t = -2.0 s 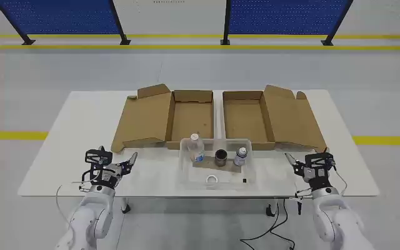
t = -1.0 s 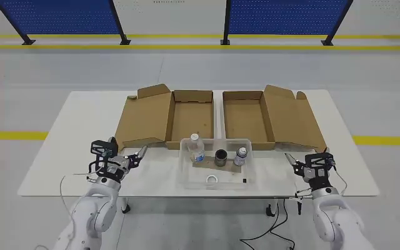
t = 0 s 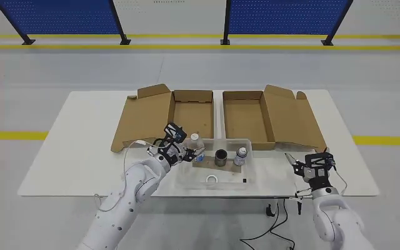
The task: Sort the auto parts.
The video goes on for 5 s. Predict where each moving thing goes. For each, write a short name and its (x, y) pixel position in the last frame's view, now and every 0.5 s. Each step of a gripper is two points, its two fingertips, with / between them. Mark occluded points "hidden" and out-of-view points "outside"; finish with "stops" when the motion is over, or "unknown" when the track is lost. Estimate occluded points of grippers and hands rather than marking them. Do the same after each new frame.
clear plastic bottle: (196, 149) (196, 149) (198, 149) (199, 151) (200, 151) (201, 152) (201, 152) (203, 151) (206, 150) (207, 155) (205, 145)
robot's left gripper: (190, 127)/(214, 152) (194, 129)/(216, 153) (199, 134)/(221, 159) (200, 137)/(221, 162) (203, 140)/(222, 162) (203, 143)/(221, 163) (206, 146)/(219, 159) (208, 146)/(219, 158) (210, 145)/(221, 158) (212, 147)/(222, 162) (212, 150)/(222, 166)

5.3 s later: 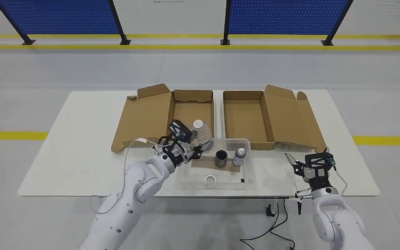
clear plastic bottle: (203, 136) (200, 122) (196, 111) (189, 113) (186, 114) (183, 116) stops
robot's left gripper: (208, 131)/(221, 145) (201, 111)/(215, 122) (199, 110)/(212, 119) (191, 111)/(204, 118) (187, 113)/(200, 119) (181, 107)/(206, 119) (184, 96)/(210, 107) (196, 108)/(223, 131) (209, 136)/(233, 164) (210, 138)/(234, 166) (211, 136)/(236, 163)

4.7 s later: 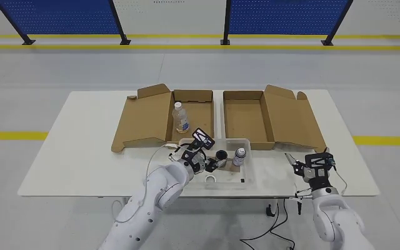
dark metal cylinder: (221, 159) (221, 159) (221, 159) (221, 159) (221, 159) (220, 162) (220, 164) (222, 163) (228, 156) (238, 148) (230, 141)
robot's left gripper: (210, 138)/(234, 166) (214, 131)/(241, 156) (215, 142)/(245, 156) (209, 148)/(238, 155) (217, 152)/(230, 156) (222, 157)/(227, 158) (223, 162)/(228, 164) (226, 162)/(227, 162) (232, 153)/(234, 154) (243, 147)/(245, 148) (234, 138)/(236, 139)

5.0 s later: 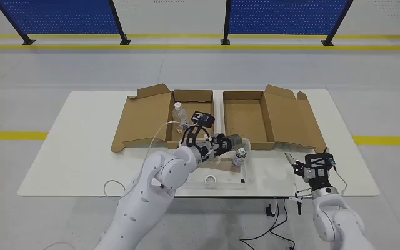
dark metal cylinder: (232, 142) (204, 124) (200, 125) (200, 124) (199, 124) (199, 126) (199, 127) (199, 127) (199, 127) hidden (199, 127)
robot's left gripper: (236, 141)/(238, 142) (210, 122)/(211, 122) (204, 122)/(206, 122) (205, 121)/(207, 121) (204, 122)/(205, 122) (204, 124)/(206, 124) (201, 124)/(209, 125) (205, 116)/(218, 118) (220, 109)/(242, 119) (238, 130)/(259, 152) (243, 150)/(257, 169)

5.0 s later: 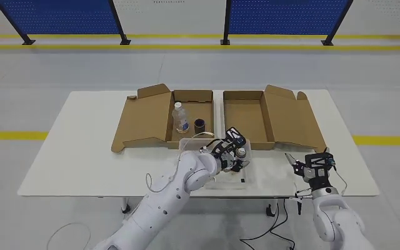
white spray can: (239, 157) (239, 157) (239, 157) (240, 157) (241, 157) (242, 157) (241, 157) (240, 157) (236, 156) (233, 155) (228, 155)
robot's left gripper: (243, 150)/(257, 169) (240, 155)/(253, 173) (238, 151)/(252, 169) (242, 149)/(256, 167) (244, 150)/(257, 168) (245, 153)/(255, 166) (247, 154)/(254, 164) (247, 154)/(254, 164) (247, 153)/(254, 164) (241, 152)/(249, 163) (233, 151)/(241, 161)

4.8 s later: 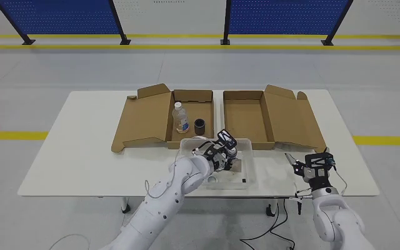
white spray can: (231, 155) (225, 154) (220, 154) (202, 142) (185, 130) (180, 126) (179, 125) (178, 125) (178, 127) (177, 129) (177, 131)
robot's left gripper: (236, 151)/(244, 162) (230, 149)/(239, 160) (227, 149)/(236, 160) (210, 136)/(220, 145) (187, 121)/(199, 129) (185, 120)/(196, 127) (181, 120)/(191, 126) (183, 118)/(193, 123) (184, 120)/(194, 124) (182, 124)/(192, 128) (181, 126)/(191, 130)

